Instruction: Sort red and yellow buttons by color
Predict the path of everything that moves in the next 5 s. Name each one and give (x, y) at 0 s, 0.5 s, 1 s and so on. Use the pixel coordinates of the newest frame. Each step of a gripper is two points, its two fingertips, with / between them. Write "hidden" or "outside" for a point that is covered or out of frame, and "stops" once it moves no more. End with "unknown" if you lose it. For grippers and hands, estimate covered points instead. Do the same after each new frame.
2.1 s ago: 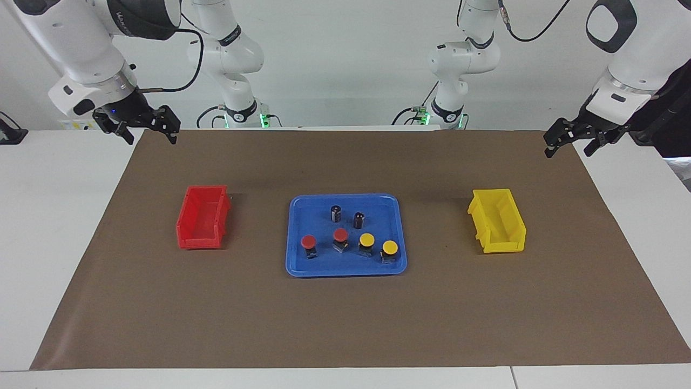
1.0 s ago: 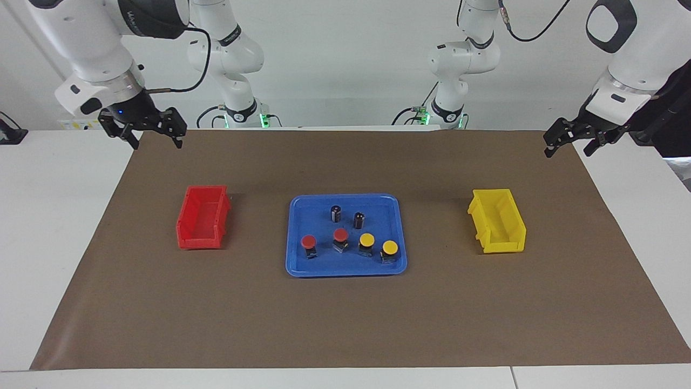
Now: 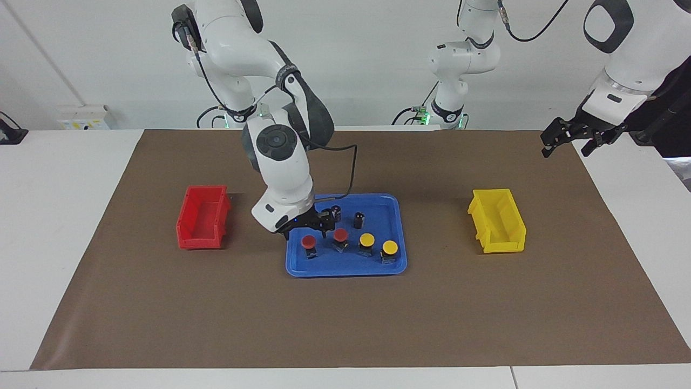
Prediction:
red push button: (310, 246) (310, 246) (309, 247) (304, 247) (267, 230) (210, 204) (198, 203) (201, 203) (206, 202) stops
yellow push button: (390, 252) (390, 252) (390, 252) (390, 252) (390, 252) (391, 252) (408, 238) (463, 216) (501, 204) (500, 205) (498, 211)
robot's left gripper: (548, 154)/(584, 153) (547, 154)/(584, 153) (538, 160)/(574, 159) (434, 204)/(468, 202) (385, 244)/(415, 240) (384, 252)/(405, 248) (390, 240)/(403, 237) (463, 219)/(477, 217) (506, 198)/(519, 198) (499, 203)/(512, 202) (493, 213)/(505, 212)
robot's right gripper: (288, 238)/(322, 237) (293, 248)/(323, 247) (296, 249)/(321, 247) (300, 249)/(315, 248) (264, 234)/(280, 232) (188, 203)/(204, 200) (186, 203)/(200, 202) (193, 204)/(206, 203) (197, 202)/(211, 201) stops

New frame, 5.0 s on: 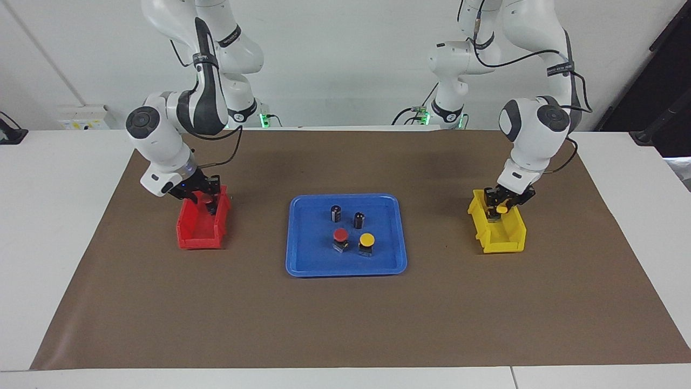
red push button: (340, 240) (340, 240) (340, 240) (340, 240) (340, 240) (340, 240) (340, 241) (338, 242) (300, 224) (206, 212) (200, 216)
robot's left gripper: (493, 213)/(505, 212) (502, 199)/(530, 197) (515, 195)/(525, 194) (488, 215)/(489, 215) (434, 222)/(454, 218) (413, 231)/(440, 226) (412, 231)/(440, 225) (412, 231)/(441, 225) (402, 233)/(430, 227) (352, 244)/(380, 238) (358, 248)/(376, 243)
robot's right gripper: (197, 202)/(215, 199) (190, 200)/(210, 197) (197, 198)/(226, 194) (302, 213)/(332, 212) (325, 245)/(354, 243) (326, 242)/(352, 240) (327, 239)/(350, 237) (331, 238)/(345, 237) (292, 221)/(307, 220) (193, 210)/(209, 207) (192, 213)/(206, 211)

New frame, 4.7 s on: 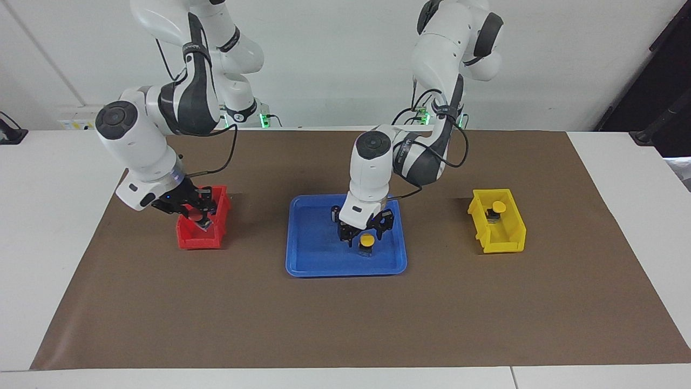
yellow push button: (366, 244) (368, 245) (415, 220) (468, 202) (522, 213) (509, 222) (505, 227) stops
robot's left gripper: (350, 246)/(377, 239) (362, 248)/(375, 244) (375, 230)/(388, 226) (470, 196)/(486, 193) (522, 216)/(536, 213) (507, 223)/(520, 220) (504, 229)/(516, 225) (499, 235)/(515, 229) (516, 212)/(540, 205) (537, 165)/(569, 157) (541, 141)/(576, 138)
robot's right gripper: (188, 216)/(204, 214) (189, 213)/(203, 210) (189, 216)/(203, 213) (193, 219)/(207, 216) (194, 219)/(208, 217) (188, 219)/(210, 215) (179, 214)/(203, 209) (151, 182)/(188, 176) (134, 148)/(171, 144) (122, 140)/(160, 141) (121, 139)/(159, 141)

